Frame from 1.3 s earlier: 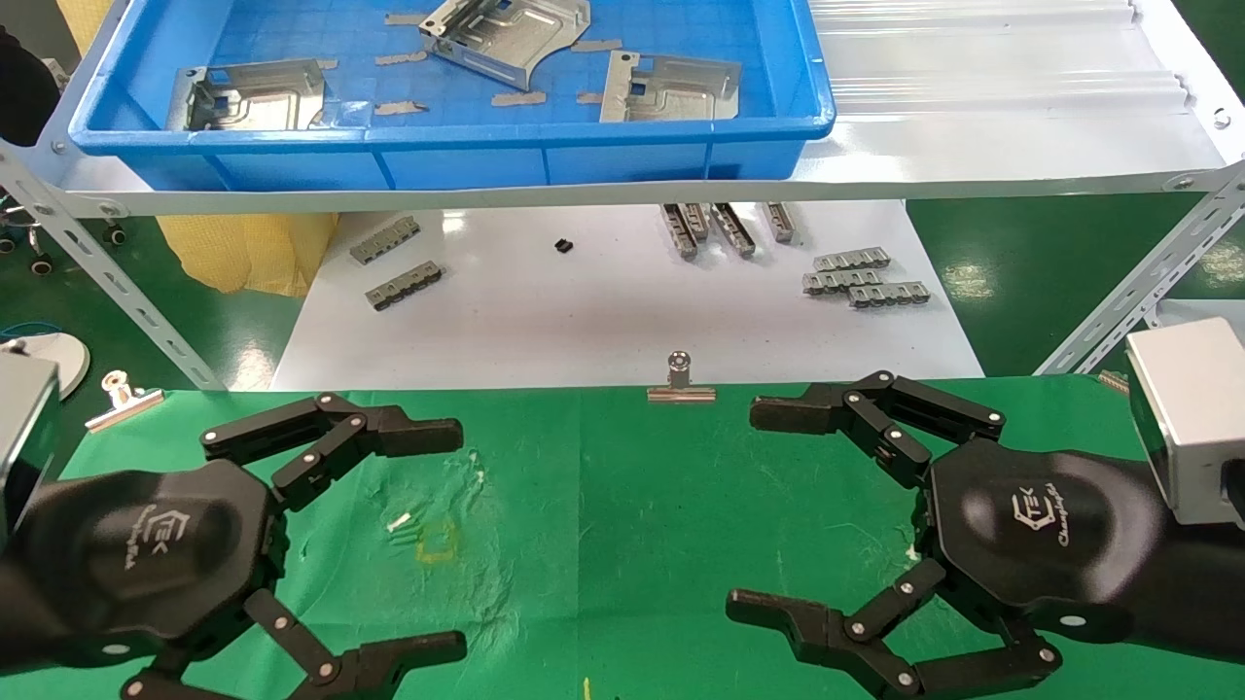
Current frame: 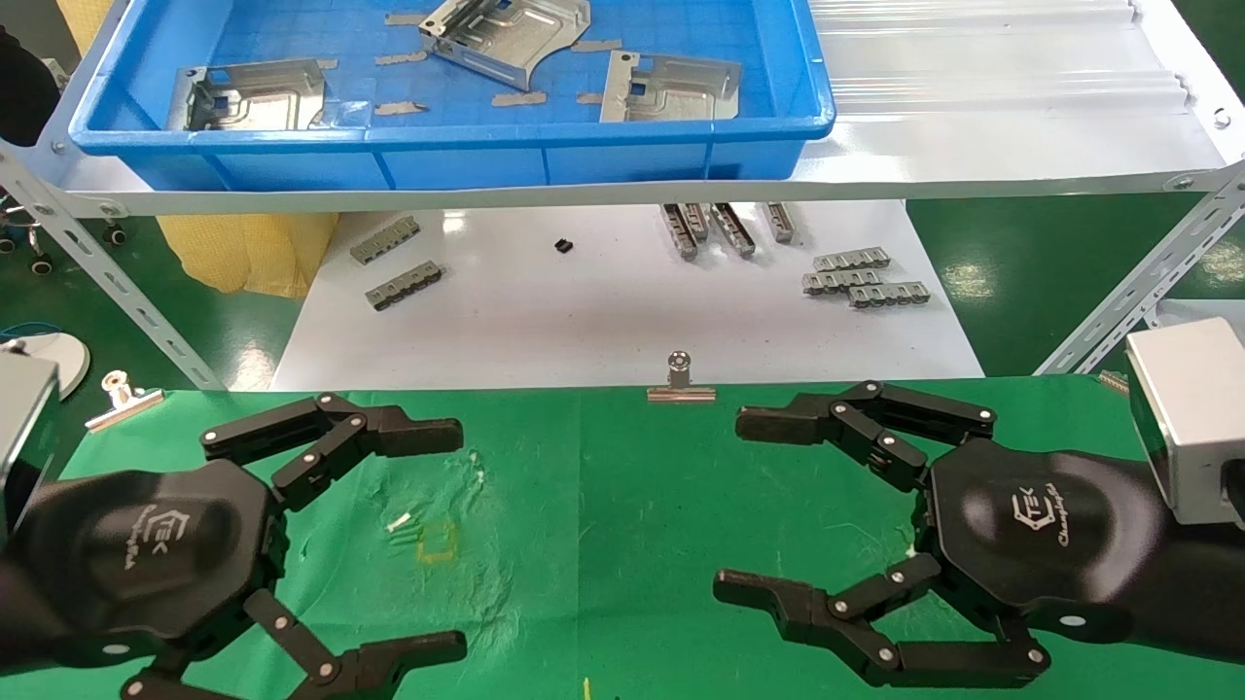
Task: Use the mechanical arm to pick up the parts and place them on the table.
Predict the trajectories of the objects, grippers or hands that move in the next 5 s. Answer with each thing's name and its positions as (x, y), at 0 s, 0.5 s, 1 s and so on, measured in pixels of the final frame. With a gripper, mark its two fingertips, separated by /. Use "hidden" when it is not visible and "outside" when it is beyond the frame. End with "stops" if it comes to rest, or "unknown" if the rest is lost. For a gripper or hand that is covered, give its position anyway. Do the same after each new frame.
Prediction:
stamped metal plate: (506, 31) (506, 31) (506, 31) (506, 31) (506, 31) (506, 31) (509, 29) (515, 25) (520, 99) (523, 226) (457, 408)
robot's left gripper: (460, 618)/(456, 444) (460, 618)/(456, 444) (461, 572)/(452, 407) (500, 112)/(441, 29) outside (515, 8)/outside outside outside outside (564, 62)/(556, 46) (458, 337)/(455, 321)
robot's right gripper: (730, 591)/(739, 423) (711, 544)/(718, 455) (707, 510)/(708, 484) (707, 501)/(707, 492) (707, 501)/(707, 492) (707, 513)/(709, 481) (713, 550)/(720, 450) (731, 592)/(740, 422) (740, 607)/(748, 414) stops

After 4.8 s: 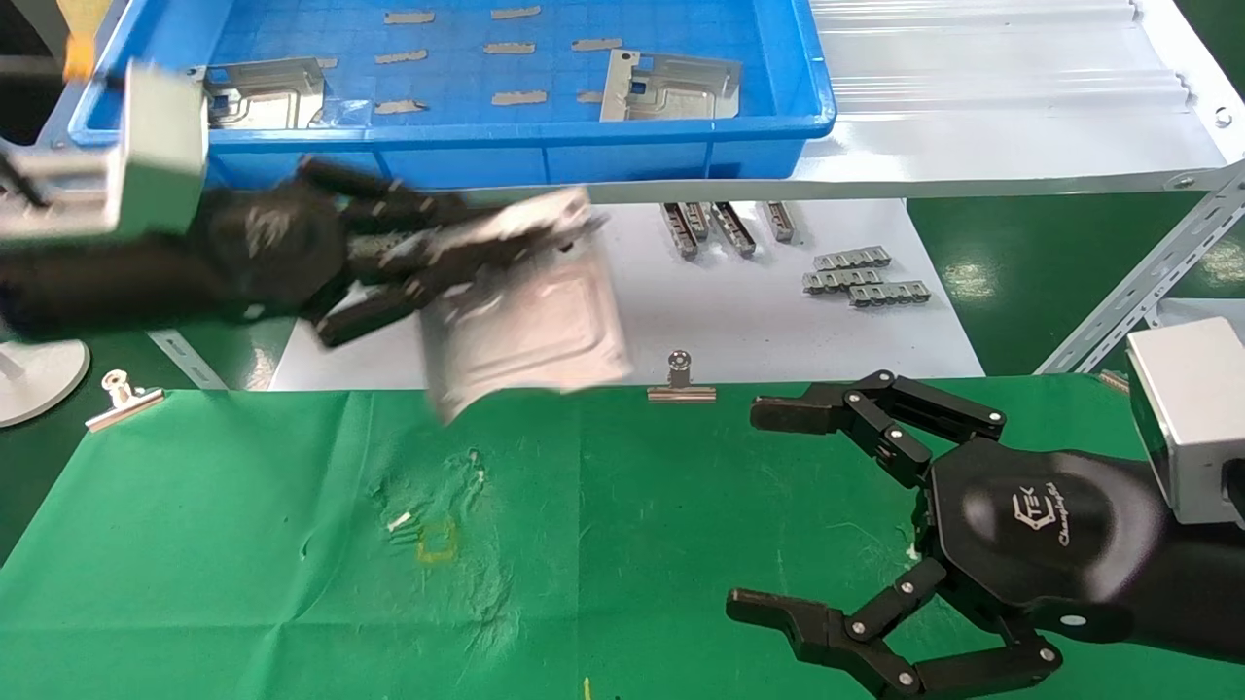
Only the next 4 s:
stamped metal plate: (525, 301) (432, 504) (444, 553) (438, 529) stops
robot's left gripper: (489, 222)/(484, 205) (457, 460)/(457, 444) (461, 500)/(462, 486) (455, 475)/(454, 451) (461, 456)/(448, 406) (458, 459)/(437, 381) (457, 446)/(430, 356) (455, 453)/(429, 350) (456, 516)/(439, 383)

